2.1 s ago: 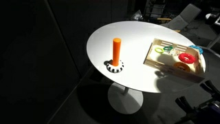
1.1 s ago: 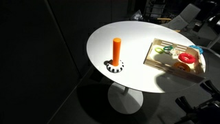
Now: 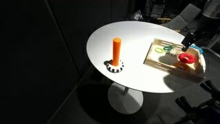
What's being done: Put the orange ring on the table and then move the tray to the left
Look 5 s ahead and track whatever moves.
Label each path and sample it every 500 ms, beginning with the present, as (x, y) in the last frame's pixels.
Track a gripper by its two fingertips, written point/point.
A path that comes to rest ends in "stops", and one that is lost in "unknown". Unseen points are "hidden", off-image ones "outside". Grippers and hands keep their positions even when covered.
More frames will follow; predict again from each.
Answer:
orange ring: (181, 67) (181, 67) (181, 67) (181, 67) (181, 67) (181, 67) (182, 67) (183, 66) (185, 62) (188, 54) (192, 47)
gripper: (198, 46)/(184, 50) (198, 50)/(184, 54) (196, 55)/(183, 58) (196, 58)/(183, 61) (195, 62)/(182, 64) (194, 64)/(181, 67) (193, 66)/(182, 69) (188, 67)/(184, 68) (189, 61)/(186, 62) (194, 52)/(191, 53) (200, 45)/(196, 45)

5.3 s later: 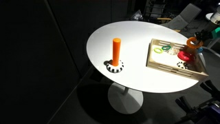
orange ring: (195, 43) (193, 40) (191, 42) (189, 44) (188, 45) stops
wooden tray: (176, 59) (176, 59) (176, 59) (176, 59) (176, 59) (176, 59) (176, 59) (175, 59) (173, 61) (171, 63) (170, 65)
red ring: (186, 56) (186, 56) (186, 56) (186, 56) (186, 56) (186, 56) (186, 56) (186, 57) (185, 59) (183, 60) (182, 62)
lime green ring: (158, 51) (158, 51) (158, 51) (158, 51) (158, 51) (158, 51) (158, 51) (158, 51) (157, 51) (155, 53) (153, 54)
dark green ring: (166, 48) (166, 48) (166, 48) (166, 48) (166, 48) (166, 48) (166, 48) (166, 48) (165, 50) (163, 51) (162, 53)
clear beaded ring: (173, 51) (173, 51) (173, 51) (173, 51) (173, 51) (173, 51) (173, 51) (172, 52) (171, 53) (169, 55) (167, 56)
black and white striped ring: (183, 65) (183, 65) (183, 65) (183, 65) (183, 65) (183, 65) (183, 65) (182, 66) (180, 67) (178, 70) (177, 72)
gripper: (201, 42)/(197, 43) (200, 39)/(196, 40) (200, 40)/(195, 41) (205, 40)/(191, 43) (205, 41)/(189, 44) (206, 40)/(190, 43) (207, 40)/(190, 43) (205, 42)/(189, 45) (200, 42)/(184, 45) (194, 43)/(179, 46) (193, 44)/(178, 47)

